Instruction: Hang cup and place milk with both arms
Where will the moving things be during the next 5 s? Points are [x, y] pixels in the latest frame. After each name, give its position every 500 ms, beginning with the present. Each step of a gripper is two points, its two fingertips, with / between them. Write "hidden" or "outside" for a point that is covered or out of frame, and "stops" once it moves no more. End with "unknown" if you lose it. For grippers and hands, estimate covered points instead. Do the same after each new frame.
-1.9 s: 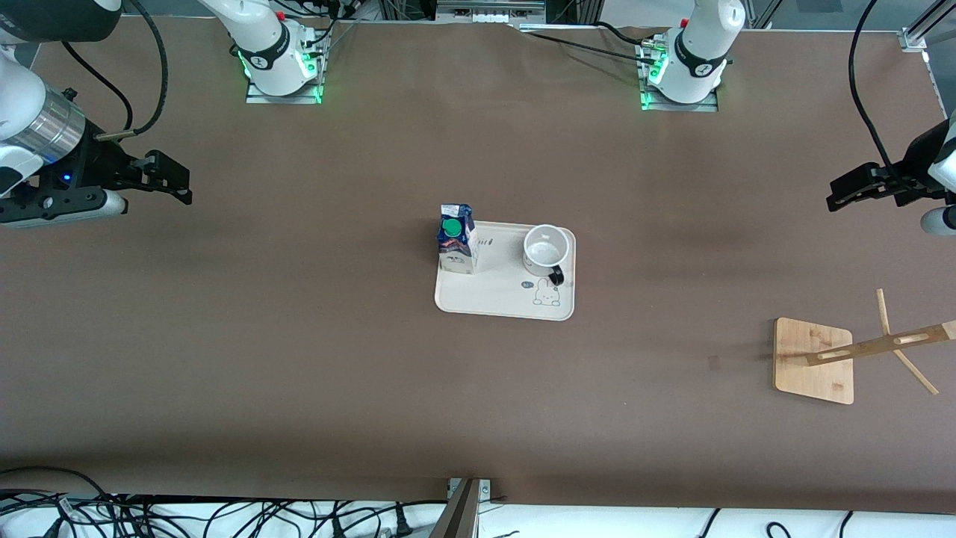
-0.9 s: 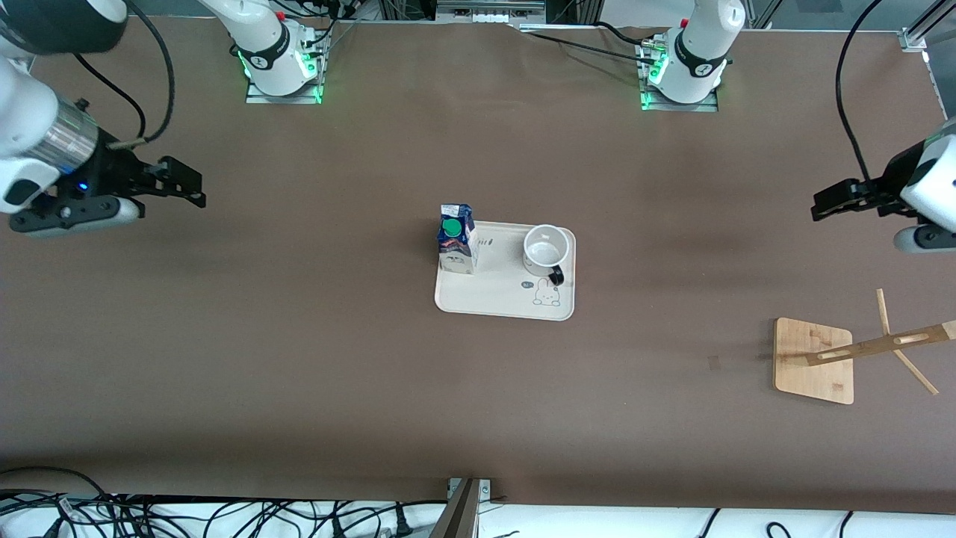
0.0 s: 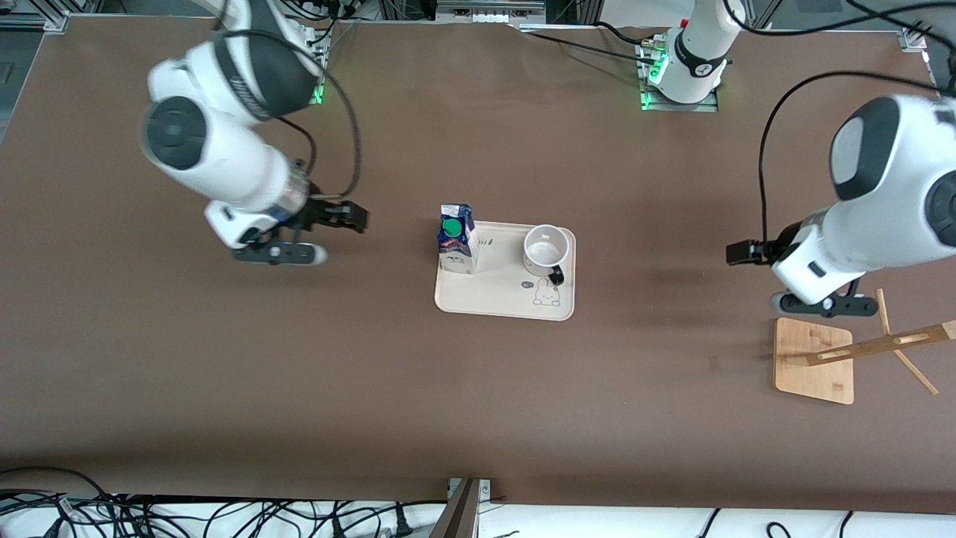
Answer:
blue and white milk carton: [457, 239] [457, 239] [457, 239] [457, 239] [457, 239] [457, 240] [441, 245] [375, 251] [311, 263] [289, 262] [286, 262]
robot's left gripper: [732, 259]/[785, 261] [705, 285]/[754, 287] [702, 292]/[751, 294] [705, 297]/[753, 299] [699, 298]/[746, 299] [677, 297]/[723, 298] [660, 299]/[705, 300] [630, 293]/[674, 296] [561, 278]/[605, 270] [552, 286]/[589, 265] [499, 266]/[536, 247]
robot's right gripper: [315, 227]/[362, 229] [396, 223]/[440, 231] [426, 217]/[468, 228] [441, 214]/[483, 224] [438, 215]/[479, 226] [443, 217]/[470, 225] [429, 223]/[447, 227] [357, 234]/[377, 236] [289, 253]/[309, 253] [267, 254]/[286, 253] [264, 254]/[284, 253]

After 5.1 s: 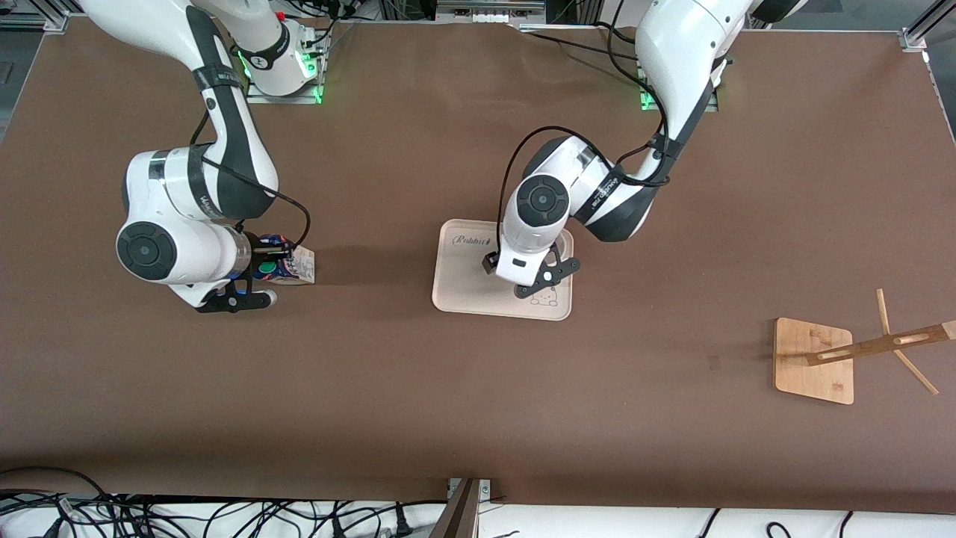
white smiley cup with black handle: hidden hidden [542, 251] [542, 251] [542, 251] [584, 259] [670, 274] [750, 288] [816, 295] [840, 299] [846, 310]
robot's left gripper: [499, 266]/[535, 247] [503, 269]/[539, 250] [497, 269]/[532, 252] [500, 262]/[521, 252] [517, 267]/[519, 266] [524, 274]/[525, 273] [615, 300]/[618, 300] [721, 268]/[725, 269] [793, 281]/[796, 281] [809, 286]/[812, 286] [814, 299]/[817, 299]
robot's right gripper: [264, 254]/[284, 252] [257, 253]/[290, 250] [239, 248]/[284, 244] [208, 237]/[258, 233] [149, 197]/[204, 193] [125, 179]/[182, 173] [116, 183]/[173, 176] [109, 185]/[168, 178] [115, 195]/[174, 188] stops

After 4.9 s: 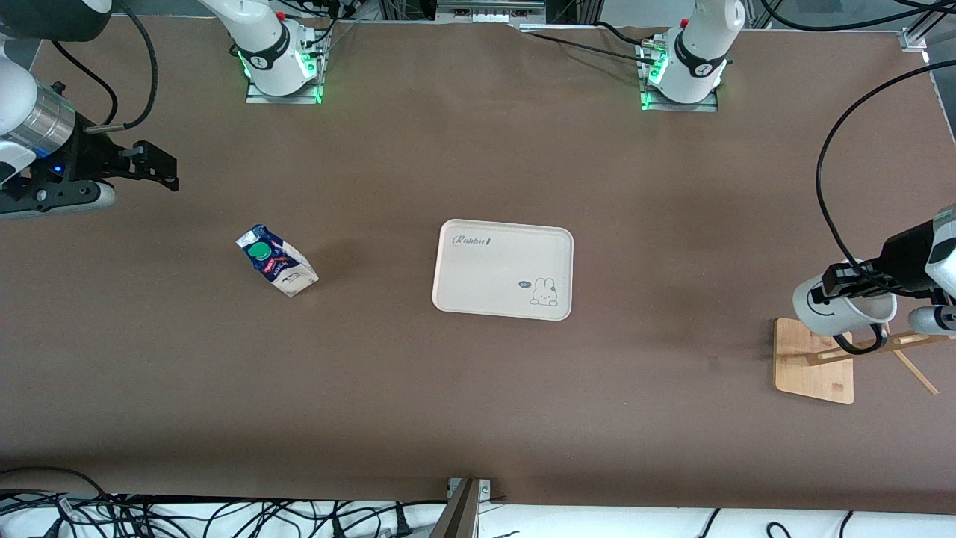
white smiley cup with black handle: [844, 308] [853, 317] [877, 312] [872, 310] [869, 301] [882, 291] [886, 290] [885, 296] [886, 328] [887, 359] [878, 350]
robot's left gripper: [814, 298]/[817, 298] [826, 308]/[828, 308] [853, 309]/[855, 309] [848, 308]/[850, 308] [846, 297]/[848, 297] [860, 286]/[862, 286] [863, 286]/[865, 286] [863, 287]/[866, 287] [870, 285]/[897, 287] [872, 262]/[916, 269] [838, 261]/[888, 271]

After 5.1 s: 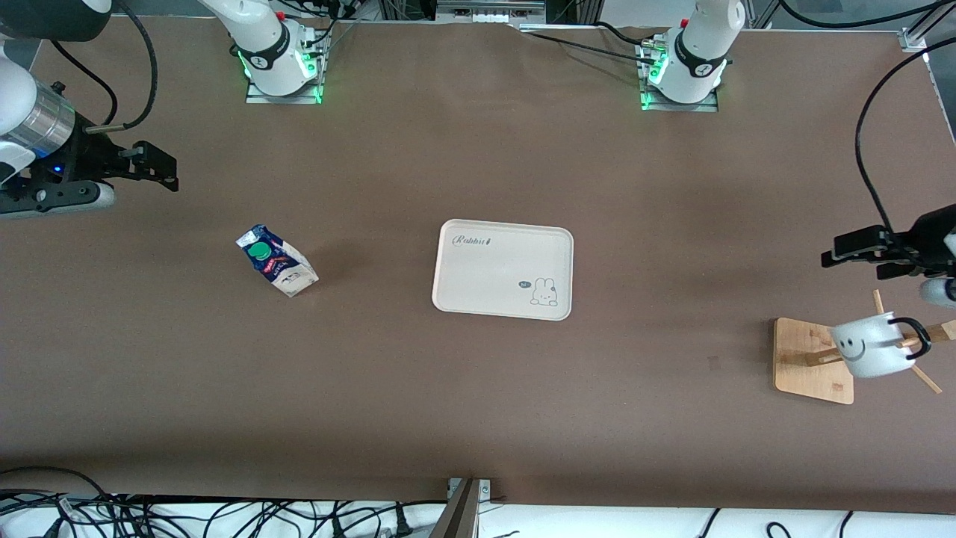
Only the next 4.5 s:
robot's left gripper: [824, 261]/[876, 273] [820, 259]/[877, 272] [814, 251]/[875, 263] [818, 241]/[880, 247] [824, 228]/[883, 235] [834, 228]/[893, 232] [840, 229]/[899, 230] [849, 230]/[910, 227] [845, 229]/[906, 227] [835, 221]/[896, 221]

